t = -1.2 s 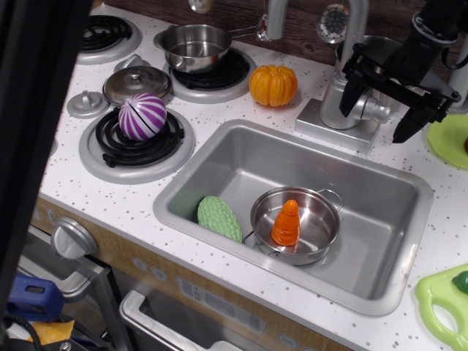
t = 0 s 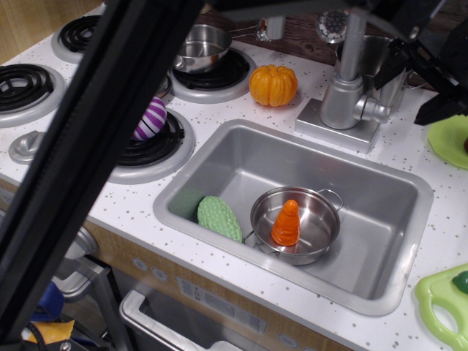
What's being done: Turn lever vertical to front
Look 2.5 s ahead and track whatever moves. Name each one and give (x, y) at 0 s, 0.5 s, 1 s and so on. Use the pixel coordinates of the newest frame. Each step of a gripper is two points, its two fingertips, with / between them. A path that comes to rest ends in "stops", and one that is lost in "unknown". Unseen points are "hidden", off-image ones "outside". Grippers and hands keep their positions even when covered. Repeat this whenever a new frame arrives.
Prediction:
silver faucet lever: (386, 95) (386, 95) (386, 95) (386, 95) (380, 110) (374, 126)
black robot gripper: (377, 88)/(417, 123) (379, 83)/(413, 111) (382, 79)/(410, 100) (384, 74)/(407, 89) (378, 103)/(395, 113) (372, 132)/(384, 139)

